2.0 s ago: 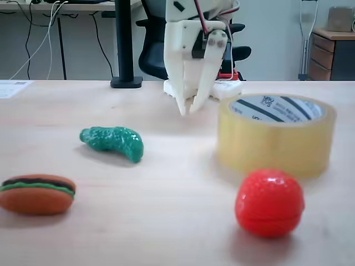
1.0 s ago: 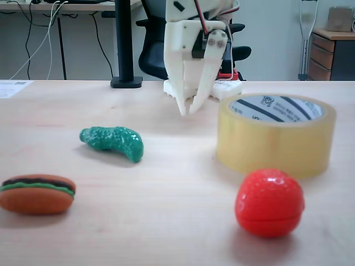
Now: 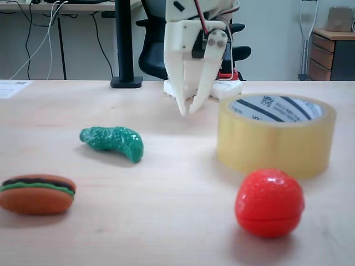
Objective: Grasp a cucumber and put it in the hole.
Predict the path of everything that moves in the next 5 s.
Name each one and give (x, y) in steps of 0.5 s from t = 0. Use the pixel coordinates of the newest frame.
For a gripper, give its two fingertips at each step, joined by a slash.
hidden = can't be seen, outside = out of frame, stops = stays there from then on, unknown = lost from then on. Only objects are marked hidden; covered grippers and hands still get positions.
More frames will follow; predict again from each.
white robot gripper: (184, 115)/(191, 113) (184, 115)/(191, 113) (180, 113)/(189, 112) (164, 107)/(182, 107) (138, 101)/(175, 106) (110, 95)/(168, 106) (88, 100)/(165, 108) (88, 123)/(167, 116) (78, 152)/(158, 127) (92, 155)/(153, 135) (105, 158)/(149, 142)

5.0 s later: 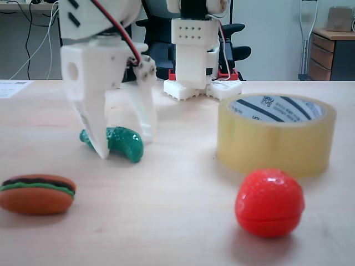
green toy cucumber: (113, 142) (118, 140) (111, 117) (119, 49) (189, 11) (268, 5) (301, 14) (298, 34) hidden hidden hidden
white robot gripper: (105, 158)/(149, 142) (112, 154)/(136, 140) (103, 130)/(132, 120) (106, 63)/(136, 68) (175, 18)/(209, 23) (255, 10)/(291, 9) (288, 16)/(328, 13) (282, 20)/(331, 17) outside (206, 14)/(261, 0) (197, 52)/(258, 41)

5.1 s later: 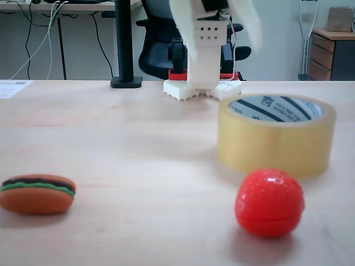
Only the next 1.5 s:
white robot gripper: (195, 61)/(258, 52) (193, 91)/(238, 88) (193, 106)/(212, 105) (194, 115)/(203, 112)

